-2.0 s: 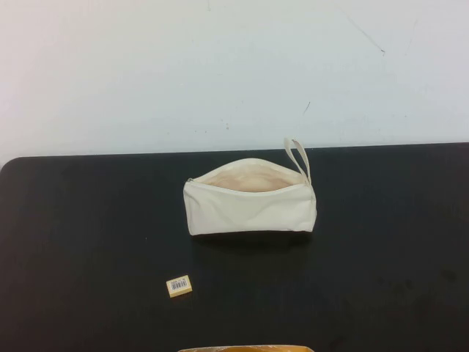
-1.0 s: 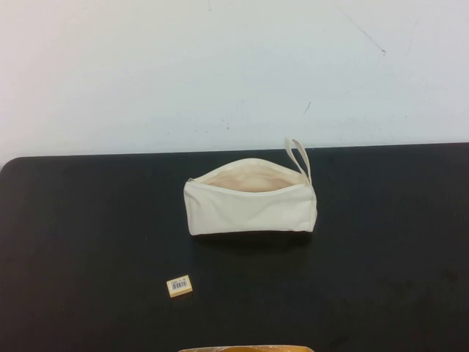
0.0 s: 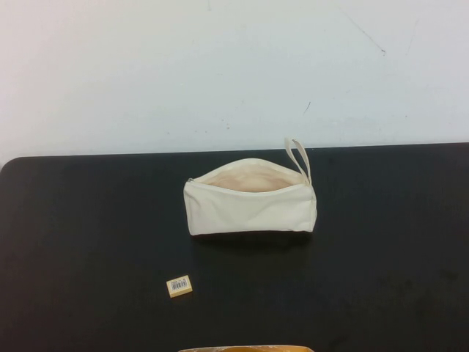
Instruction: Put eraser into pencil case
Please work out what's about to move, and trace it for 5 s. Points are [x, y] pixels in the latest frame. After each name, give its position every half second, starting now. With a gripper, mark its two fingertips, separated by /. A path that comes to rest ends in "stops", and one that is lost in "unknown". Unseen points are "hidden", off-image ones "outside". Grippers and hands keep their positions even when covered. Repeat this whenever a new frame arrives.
robot's left gripper: outside outside outside [47, 289]/[47, 289] [159, 266]/[159, 266] [179, 277]/[188, 291] [196, 267]/[215, 293] [194, 275]/[213, 298] [189, 268]/[205, 291] [193, 282]/[201, 292] [190, 286]/[200, 295]

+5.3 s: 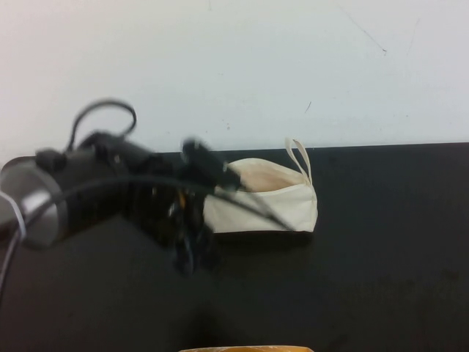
robot's left gripper: [202, 238]/[212, 247] [254, 121]/[266, 128] [250, 136]/[279, 154] [243, 39]/[244, 40] outside outside outside outside outside stops

